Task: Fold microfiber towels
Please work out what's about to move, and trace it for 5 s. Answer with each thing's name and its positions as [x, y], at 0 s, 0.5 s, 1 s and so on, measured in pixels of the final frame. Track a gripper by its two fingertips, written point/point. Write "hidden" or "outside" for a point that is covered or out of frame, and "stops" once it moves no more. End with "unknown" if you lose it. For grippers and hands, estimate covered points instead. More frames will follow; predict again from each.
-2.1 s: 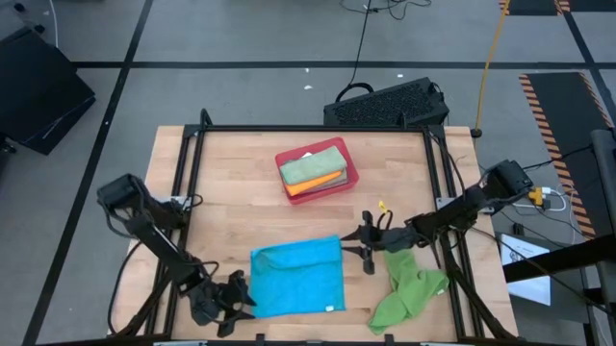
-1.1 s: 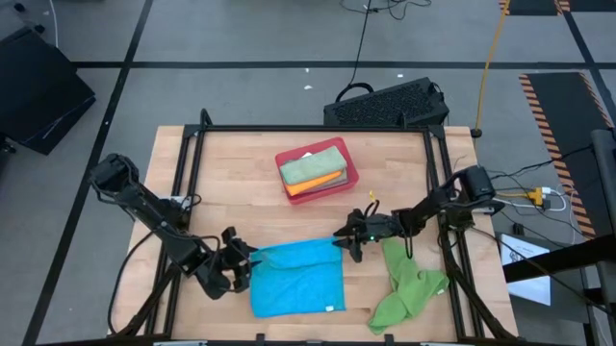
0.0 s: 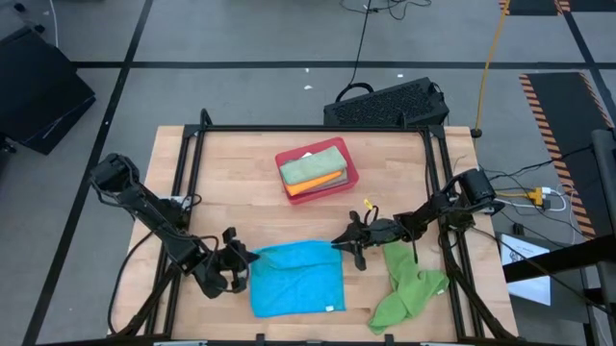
robot's left gripper: [260, 257]/[260, 258] [256, 245]/[260, 257] [258, 251]/[259, 255] [266, 267]/[266, 267] [260, 293]/[260, 294] [261, 289]/[261, 290] [261, 289]/[261, 290] [261, 288]/[261, 290] [262, 287]/[262, 287] [264, 280]/[264, 281] [265, 278]/[265, 279]
robot's right gripper: [331, 247]/[331, 243] [331, 247]/[331, 243] [331, 245]/[331, 241] [336, 239]/[338, 231] [332, 250]/[333, 240] [332, 255]/[333, 245] [330, 255]/[330, 243] [327, 257]/[327, 250] [327, 255]/[327, 254] [335, 267]/[334, 266] [337, 276]/[337, 276]

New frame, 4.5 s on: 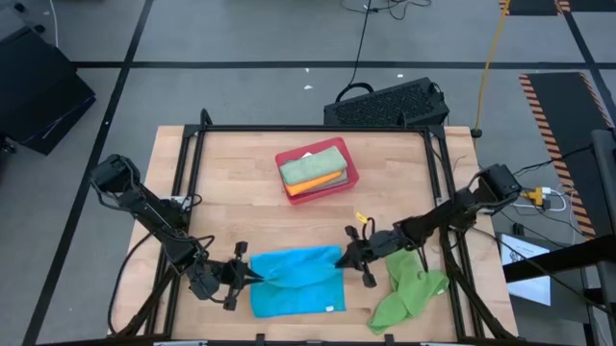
robot's left gripper: [264, 280]/[264, 281] [265, 278]/[265, 279] [264, 276]/[264, 276] [264, 279]/[264, 279] [264, 277]/[264, 277] [266, 276]/[266, 277] [264, 284]/[263, 286] [258, 293]/[258, 295] [259, 299]/[258, 306] [260, 297]/[257, 310] [266, 280]/[267, 288]
robot's right gripper: [335, 267]/[334, 266] [337, 276]/[337, 276] [339, 285]/[339, 285] [339, 286]/[338, 285] [340, 289]/[339, 288] [339, 290]/[338, 288] [343, 299]/[340, 293] [335, 284]/[334, 278] [336, 283]/[335, 277] [338, 280]/[337, 274] [336, 260]/[336, 257]

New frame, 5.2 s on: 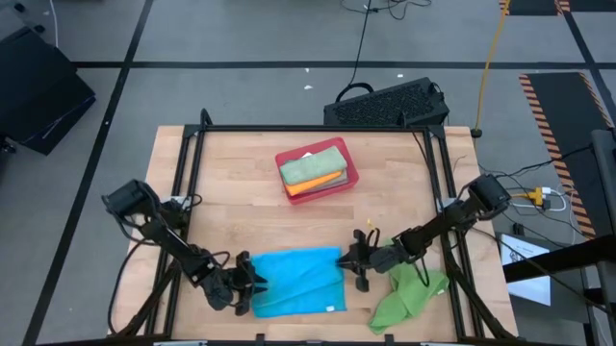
blue microfiber towel: [297, 282] [297, 284] [297, 284] [297, 284] [298, 284] [298, 284] [298, 284] [298, 285] [298, 286] [296, 273] [295, 267]
robot's left gripper: [266, 283]/[266, 290] [265, 288]/[265, 295] [276, 267]/[276, 274] [278, 260]/[279, 266] [278, 260]/[279, 266] [283, 272]/[283, 279] [277, 308]/[277, 316] [270, 317]/[268, 325] [270, 270]/[271, 277] [263, 245]/[265, 252] [276, 239]/[278, 245]
robot's right gripper: [336, 265]/[336, 263] [337, 267]/[337, 265] [334, 268]/[334, 266] [338, 293]/[338, 291] [352, 314]/[351, 312] [335, 293]/[334, 291] [330, 305]/[329, 303] [330, 307]/[330, 305] [314, 276]/[314, 273] [321, 243]/[321, 241] [318, 243]/[319, 241]

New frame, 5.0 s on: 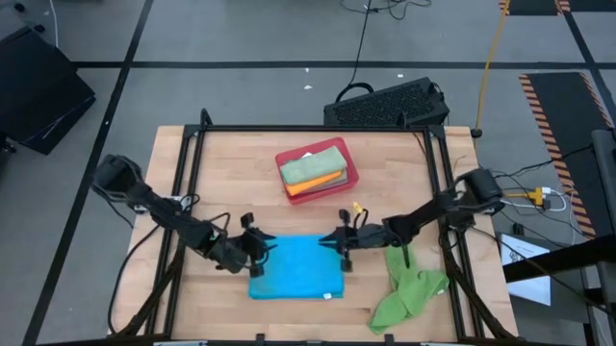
blue microfiber towel: [295, 267] [295, 267] [295, 267] [295, 267] [295, 268] [295, 268] [296, 273] [295, 275] [296, 273] [302, 264] [308, 249]
robot's left gripper: [276, 239]/[278, 245] [309, 266]/[310, 275] [342, 285]/[341, 306] [339, 282]/[339, 299] [340, 285]/[339, 296] [339, 291]/[339, 292] [332, 292]/[332, 292] [325, 293]/[326, 293] [319, 286]/[319, 286] [312, 275]/[312, 275] [309, 232]/[309, 233]
robot's right gripper: [318, 243]/[319, 241] [350, 259]/[349, 257] [358, 255]/[358, 253] [363, 251]/[363, 249] [362, 251]/[362, 249] [355, 258]/[354, 255] [354, 274]/[349, 259] [340, 275]/[336, 261] [340, 271]/[338, 267] [344, 264]/[344, 264] [349, 234]/[349, 233]

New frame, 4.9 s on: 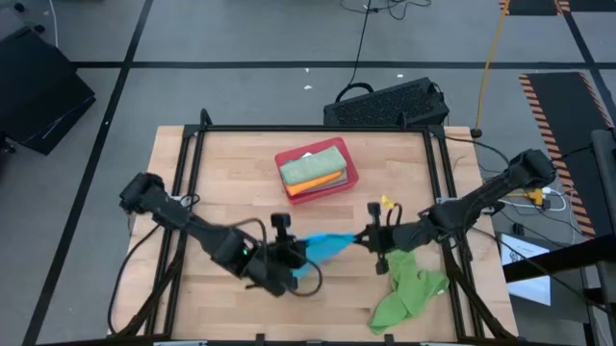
blue microfiber towel: [306, 258] [312, 229] [313, 255] [312, 266] [312, 258] [312, 249] [312, 246] [314, 268] [311, 275] stops
robot's left gripper: [310, 242]/[310, 242] [308, 215]/[308, 215] [302, 276]/[302, 277] [296, 291]/[296, 291] [295, 273]/[295, 273] [290, 255]/[290, 255] [286, 224]/[286, 225] [292, 270]/[292, 270] [290, 276]/[290, 276] [289, 272]/[289, 272] [284, 275]/[284, 276]
robot's right gripper: [348, 241]/[348, 241] [359, 208]/[359, 208] [356, 267]/[356, 267] [346, 275]/[346, 275] [346, 255]/[346, 255] [353, 261]/[353, 261] [348, 231]/[348, 231] [354, 274]/[354, 274] [345, 270]/[345, 270] [341, 263]/[341, 263] [335, 267]/[335, 267]

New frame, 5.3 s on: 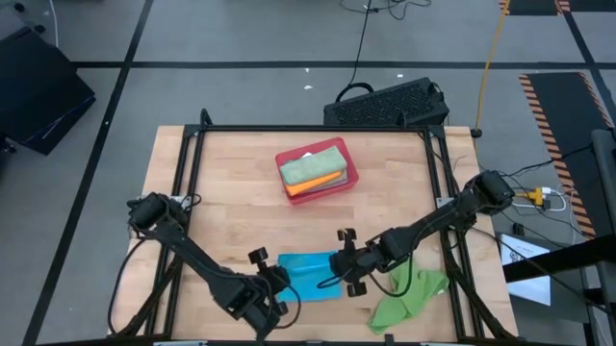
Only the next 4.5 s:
robot's left gripper: [286, 272]/[286, 272] [284, 265]/[285, 265] [283, 259]/[286, 265] [280, 242]/[286, 254] [284, 252]/[286, 257] [290, 246]/[290, 247] [294, 267]/[295, 269] [290, 285]/[291, 286] [289, 283]/[290, 293] [284, 288]/[285, 309]
robot's right gripper: [335, 267]/[335, 267] [334, 256]/[334, 256] [333, 253]/[333, 246] [325, 261]/[324, 253] [328, 257]/[327, 255] [327, 251]/[327, 251] [321, 254]/[321, 253] [324, 252]/[324, 252] [341, 283]/[338, 275] [343, 294]/[338, 279]

